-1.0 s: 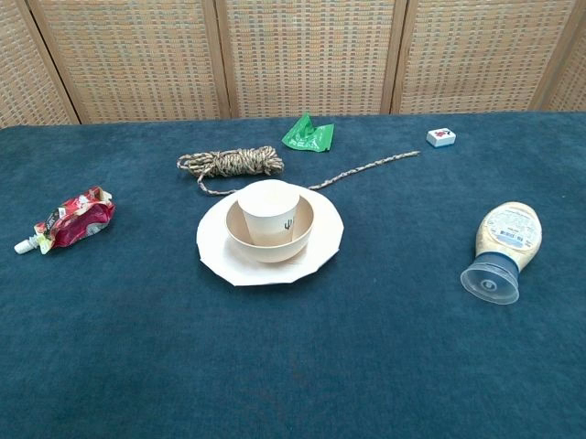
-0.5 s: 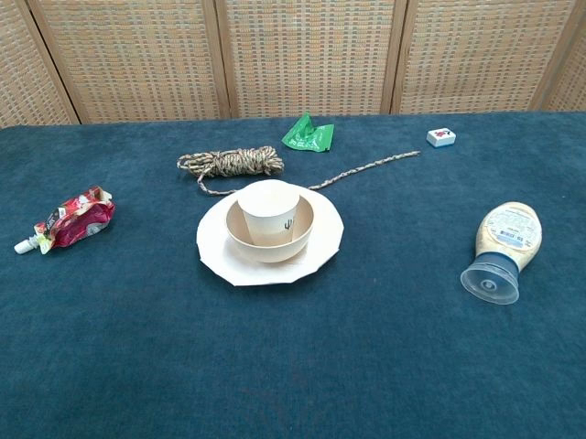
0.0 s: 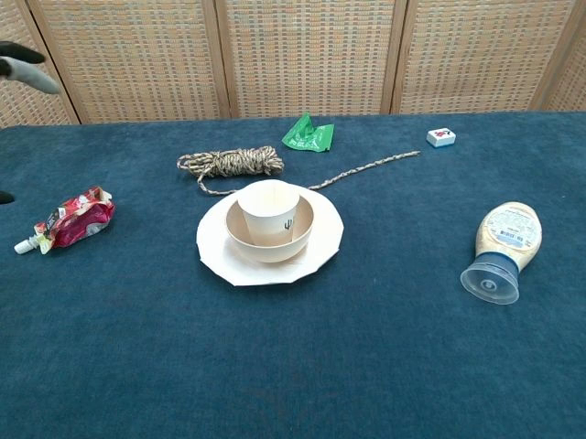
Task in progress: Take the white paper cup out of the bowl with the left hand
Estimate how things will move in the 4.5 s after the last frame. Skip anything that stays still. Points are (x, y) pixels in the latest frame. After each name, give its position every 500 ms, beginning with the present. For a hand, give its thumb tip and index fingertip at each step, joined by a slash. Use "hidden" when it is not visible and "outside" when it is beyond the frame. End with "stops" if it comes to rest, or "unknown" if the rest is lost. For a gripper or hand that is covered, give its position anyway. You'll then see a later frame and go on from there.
white paper cup: (270, 217) (270, 217) (270, 217) (270, 217) (269, 218) (263, 177) (172, 156) (131, 200) (136, 214) (136, 214)
left robot hand: (12, 198)/(58, 91) (139, 200)/(203, 110) (227, 217)/(277, 155) (243, 219)/(285, 168) (248, 228)/(282, 183) (241, 180)/(270, 142) (149, 158)/(178, 120) (110, 205)/(139, 168) (102, 223)/(150, 150) outside

